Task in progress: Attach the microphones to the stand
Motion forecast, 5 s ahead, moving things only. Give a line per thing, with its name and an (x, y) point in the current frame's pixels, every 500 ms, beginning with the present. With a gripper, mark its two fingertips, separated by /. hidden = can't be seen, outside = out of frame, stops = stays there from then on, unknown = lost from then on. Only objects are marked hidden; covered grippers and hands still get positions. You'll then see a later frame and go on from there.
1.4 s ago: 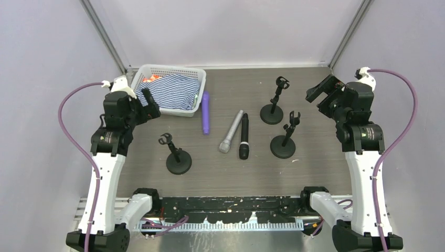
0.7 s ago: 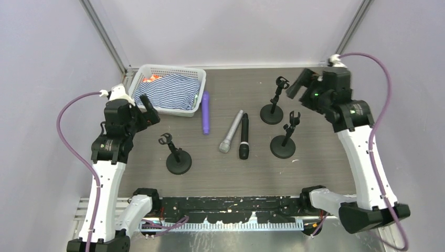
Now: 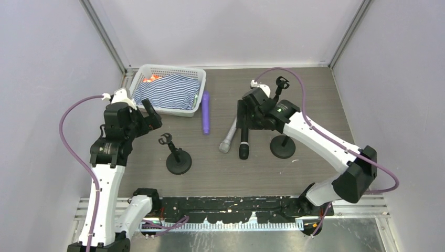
silver microphone: (231, 132) (231, 132) (231, 132) (230, 129) (227, 114) (224, 104) (224, 115) (223, 126) (227, 125) (224, 122) (222, 121)
robot's left gripper: (138, 125)/(159, 116) (140, 127)/(161, 118) (140, 127)/(161, 118) (140, 127)/(161, 118) (140, 124)/(161, 115) (143, 116)/(164, 108) (149, 104)/(170, 99) (182, 99)/(201, 104) (204, 115)/(219, 127) (211, 123)/(222, 133) (216, 128)/(221, 133)
robot's right gripper: (239, 124)/(259, 125) (226, 134)/(243, 136) (223, 138)/(239, 140) (226, 138)/(234, 139) (222, 132)/(230, 132) (224, 111)/(231, 108) (234, 115)/(240, 108) (234, 131)/(234, 121) (236, 122)/(235, 114) (231, 119)/(230, 111) (229, 118)/(228, 108)

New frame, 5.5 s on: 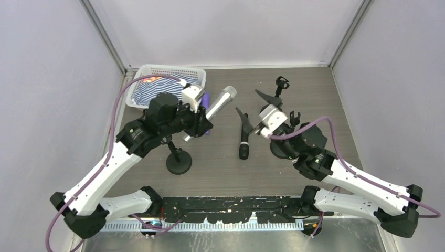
silver microphone: (212, 112) (208, 104) (208, 104) (207, 104) (220, 102) (234, 103) (237, 110) (237, 113) (239, 114) (243, 115) (251, 116)
black microphone stand: (176, 155) (176, 155) (176, 155) (176, 155) (176, 155) (176, 155) (176, 155) (176, 155) (177, 155) (186, 149) (206, 136)
robot's left gripper: (206, 120)/(212, 124) (204, 114)/(210, 117) (204, 115)/(210, 118) (204, 115)/(210, 119) (174, 118)/(196, 120) (153, 139)/(174, 134) (158, 143)/(179, 138) (159, 139)/(175, 130) (171, 138)/(179, 134) (180, 127)/(187, 123) (206, 117)/(213, 114)
robot's right gripper: (237, 106)/(255, 89) (220, 99)/(232, 98) (203, 97)/(210, 99) (203, 94)/(206, 96) (214, 93)/(219, 94) (231, 95)/(238, 95) (232, 101)/(239, 100) (232, 104)/(239, 104) (232, 105)/(239, 104) (237, 106)/(244, 105) (246, 107)/(253, 106)

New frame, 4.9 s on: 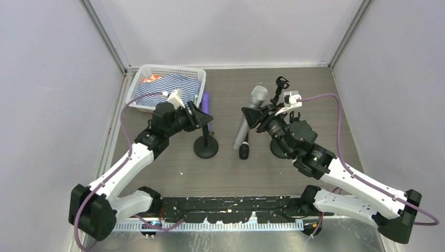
silver microphone: (250, 116) (254, 118) (251, 115) (247, 113) (245, 113) (245, 113) (242, 111) (235, 107) (228, 104) (226, 107) (224, 111)
black microphone stand: (205, 138) (211, 127) (211, 128) (210, 128) (210, 128) (210, 128) (213, 132) (217, 140) (218, 145) stops
robot's left gripper: (204, 119)/(211, 117) (211, 107)/(218, 105) (203, 112)/(217, 110) (204, 119)/(219, 123) (209, 115)/(220, 119) (210, 110)/(218, 113) (214, 112)/(219, 114) (219, 123)/(223, 126) (221, 129)/(224, 132) stops
robot's right gripper: (244, 108)/(252, 107) (248, 110)/(256, 108) (245, 110)/(253, 108) (240, 106)/(248, 104) (239, 106)/(247, 104) (239, 107)/(247, 105) (239, 107)/(247, 104) (231, 104)/(238, 99) (219, 101)/(226, 94) (215, 104)/(221, 95) (216, 109)/(222, 101)

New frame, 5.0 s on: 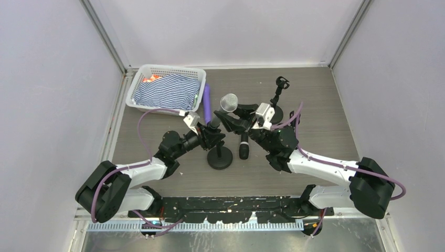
silver microphone: (224, 111) (223, 117) (222, 116) (223, 119) (219, 116) (216, 114) (214, 111) (218, 124) (220, 129) stops
robot's right gripper: (216, 110)/(222, 102) (215, 117)/(221, 108) (213, 116)/(218, 107) (214, 118)/(220, 110) (211, 116)/(217, 108) (207, 115)/(214, 107) (207, 114)/(214, 107) (212, 126)/(218, 118) (213, 130)/(219, 122) (216, 131)/(222, 123) (227, 147)/(239, 132)

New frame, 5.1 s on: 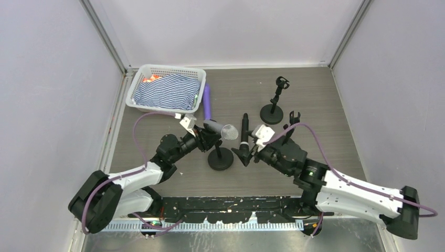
silver microphone: (222, 129) (221, 125) (219, 126) (219, 126) (219, 126) (219, 123) (220, 117) (218, 117) (215, 115) (215, 118) (220, 124)
black microphone stand: (218, 148) (213, 143) (209, 144) (208, 145) (209, 145) (209, 145) (209, 145) stops
robot's right gripper: (232, 148)/(245, 132) (246, 132)/(262, 118) (231, 131)/(250, 122) (225, 131)/(242, 123) (223, 130)/(234, 126) (222, 126)/(234, 122) (216, 119)/(227, 114) (215, 125)/(226, 119) (211, 126)/(221, 120) (209, 124)/(220, 119) (218, 124)/(234, 115)

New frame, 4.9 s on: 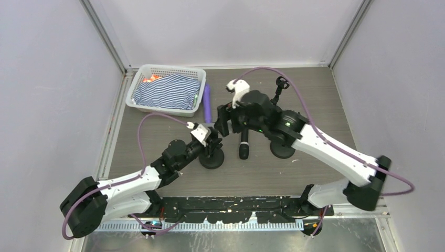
silver microphone: (219, 125) (224, 118) (234, 76) (238, 57) (232, 49) (227, 52) stops
black microphone stand: (211, 148) (215, 142) (228, 103) (236, 85) (230, 75) (227, 78) stops
robot's left gripper: (217, 134)/(221, 138) (222, 124)/(226, 128) (234, 86)/(238, 89) (239, 68)/(243, 70) (233, 58)/(237, 61) (225, 68)/(235, 74) (209, 74)/(226, 77) (180, 92)/(201, 90) (165, 122)/(186, 120) (158, 125)/(180, 123) (157, 123)/(179, 123)
robot's right gripper: (216, 125)/(232, 116) (240, 120)/(256, 113) (252, 125)/(268, 121) (254, 133)/(270, 130) (255, 139)/(271, 136) (255, 139)/(271, 136) (249, 127)/(268, 123) (241, 108)/(262, 107) (257, 100)/(277, 103) (275, 100)/(296, 104) (283, 104)/(305, 109)

